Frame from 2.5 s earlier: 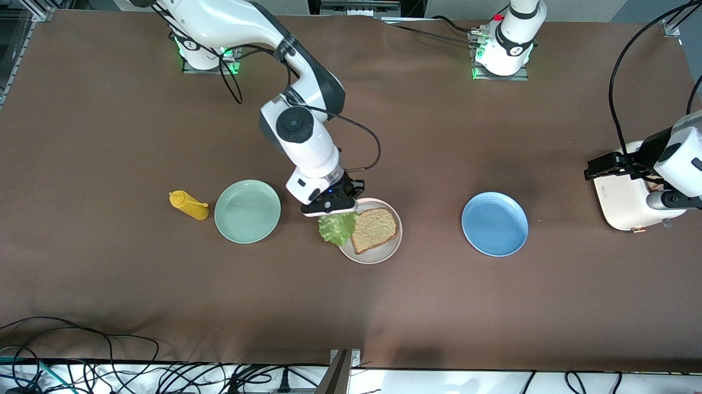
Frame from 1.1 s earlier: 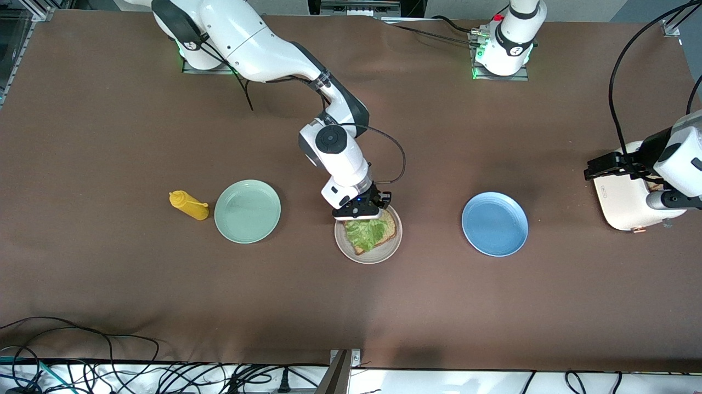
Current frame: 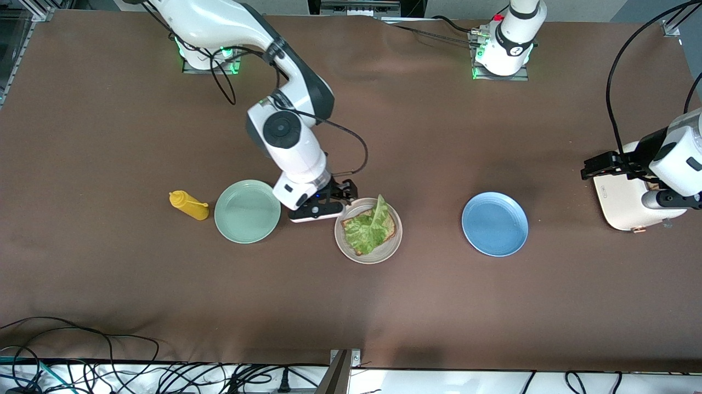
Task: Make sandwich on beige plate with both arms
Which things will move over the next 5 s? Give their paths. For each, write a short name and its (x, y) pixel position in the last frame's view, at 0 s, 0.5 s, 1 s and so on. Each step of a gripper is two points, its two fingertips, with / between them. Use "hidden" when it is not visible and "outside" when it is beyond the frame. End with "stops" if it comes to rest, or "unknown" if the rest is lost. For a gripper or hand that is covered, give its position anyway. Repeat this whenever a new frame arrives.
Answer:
robot's right gripper: (316, 208)/(348, 203) (265, 193)/(299, 182) (214, 186)/(247, 167) (177, 188)/(202, 159) (141, 196)/(156, 163) (146, 208)/(151, 175) (162, 216)/(163, 185) (178, 219)/(179, 190) (191, 220)/(192, 192) (201, 217)/(201, 198) (200, 218)/(200, 208)

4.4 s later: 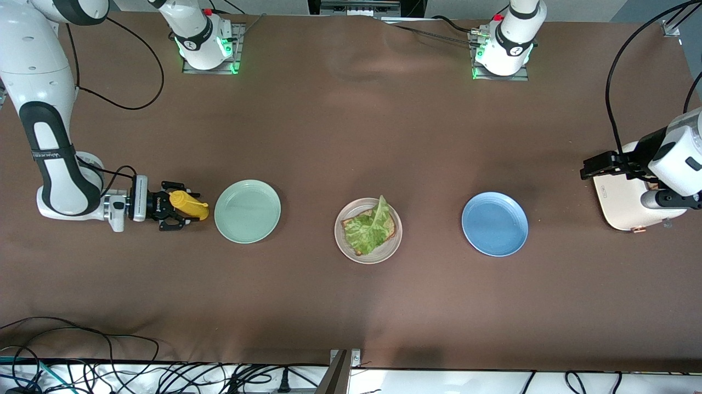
yellow mustard bottle: (189, 205) (190, 207) (198, 206) (221, 202) (271, 194) (289, 183) (308, 172) (315, 181) (315, 198) (310, 209) (310, 209)
robot's right gripper: (198, 219)/(199, 195) (203, 216)/(203, 206) (193, 219)/(193, 211) (219, 209)/(220, 201) (255, 196)/(258, 189) (288, 179)/(291, 173) (301, 170)/(304, 164) (303, 184)/(305, 178) (299, 204)/(300, 199) (296, 215)/(297, 210) (296, 216)/(297, 210)

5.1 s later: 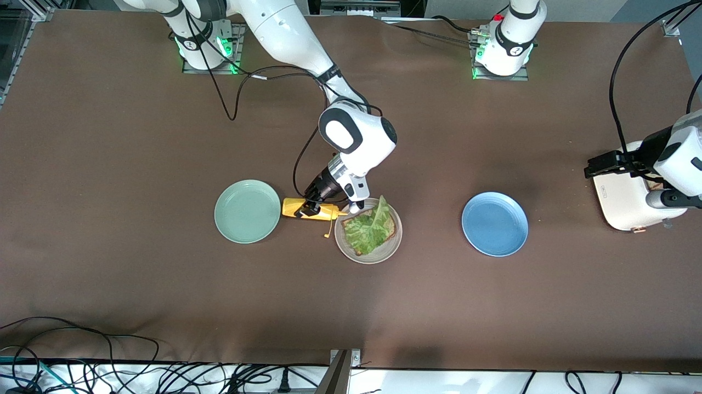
yellow mustard bottle: (310, 209) (305, 216) (272, 216) (227, 211) (188, 206) (175, 204) (185, 204) stops
toasted bread slice: hidden hidden (653, 170) (653, 170) (653, 170) (653, 170) (653, 170) (653, 170) (653, 164) (653, 156) (597, 161)
robot's left gripper: (587, 173)/(629, 172) (588, 171)/(629, 170) (639, 175)/(678, 168) (669, 173)/outside (653, 177)/(689, 169) (648, 169)/(683, 161) (648, 156)/(662, 152) (653, 154)/(658, 153) (679, 138)/(683, 137) (671, 129)/(675, 128) (608, 133)/(611, 132)
robot's right gripper: (296, 216)/(297, 211) (291, 221)/(293, 215) (266, 222)/(269, 214) (214, 216)/(216, 207) (182, 215)/(181, 207) (184, 211)/(182, 204) (199, 208)/(197, 201) (196, 211)/(193, 199) (183, 222)/(178, 194) (146, 221)/(143, 191) (112, 200)/(117, 168)

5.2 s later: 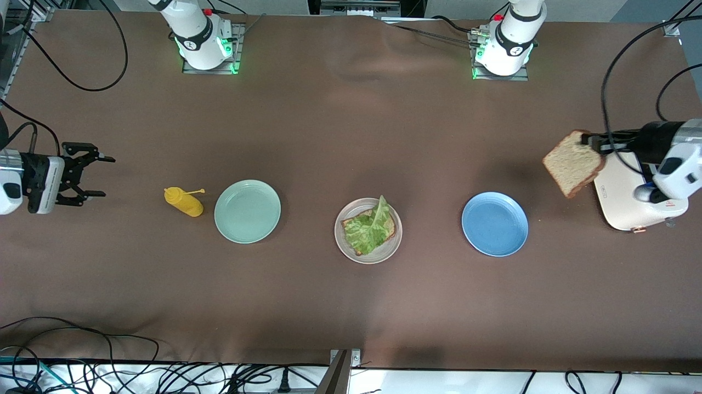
toasted bread slice: (574, 164) (490, 185) (434, 222) (399, 244) (383, 239) (367, 234) (361, 232) (364, 233) (366, 232) (369, 230) (372, 228)
robot's left gripper: (579, 139)/(582, 138) (490, 163)/(493, 162) (432, 200)/(434, 199) (390, 224)/(392, 222) (349, 206)/(351, 205) (351, 212)/(353, 211) (354, 214)/(356, 213) (359, 216)/(362, 213) (361, 219)/(375, 208) (361, 216)/(381, 199) (361, 214)/(382, 196)
robot's right gripper: (103, 192)/(113, 161) (95, 174)/(121, 151) (102, 156)/(138, 144) (95, 147)/(134, 139) (88, 148)/(129, 141) (78, 153)/(119, 147) (73, 154)/(113, 149) (78, 152)/(116, 147) (70, 147)/(108, 143) (76, 150)/(113, 146) (77, 152)/(114, 148)

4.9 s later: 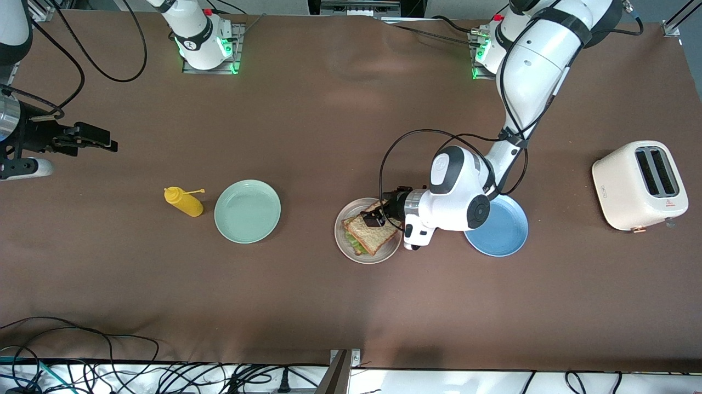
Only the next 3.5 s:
robot's left gripper: (361, 214)/(382, 196) (374, 208)/(397, 191) (431, 195)/(459, 179) (517, 182)/(552, 169) (566, 173)/(605, 165) (578, 170)/(616, 164) (566, 169)/(604, 164) (568, 165)/(606, 160)
robot's right gripper: (77, 152)/(114, 148) (76, 152)/(114, 148) (72, 161)/(114, 158) (60, 159)/(103, 156) (55, 148)/(99, 145) stops

